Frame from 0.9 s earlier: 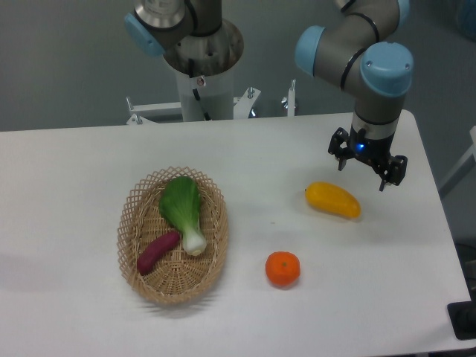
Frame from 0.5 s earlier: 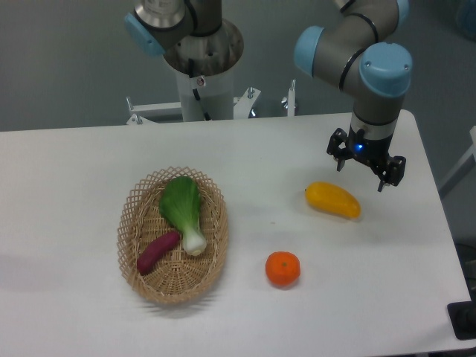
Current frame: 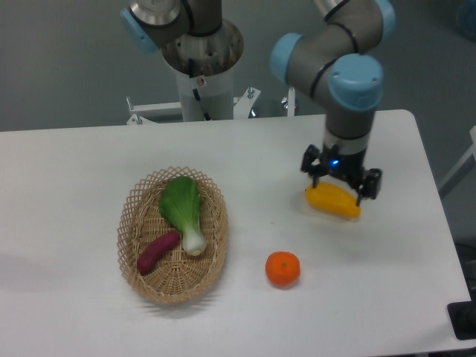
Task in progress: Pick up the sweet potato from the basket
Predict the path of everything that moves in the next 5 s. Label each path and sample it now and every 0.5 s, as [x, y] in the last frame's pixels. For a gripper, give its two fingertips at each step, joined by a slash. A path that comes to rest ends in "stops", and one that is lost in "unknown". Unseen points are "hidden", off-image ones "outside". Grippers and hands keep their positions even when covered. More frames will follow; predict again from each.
purple sweet potato: [158, 251] [158, 251] [158, 251] [158, 251] [157, 252] [156, 252] [168, 253] [180, 254] [257, 237] [324, 211] [363, 189]
gripper: [361, 201]/[320, 186] [297, 226]/[258, 209] [224, 245]/[188, 226] [183, 253]/[150, 232] [174, 253]/[143, 233] [168, 255]/[145, 242] [159, 253]/[153, 250] [185, 251]/[180, 249] [259, 234]/[253, 233] [330, 209]/[325, 208] [366, 188]/[361, 187]

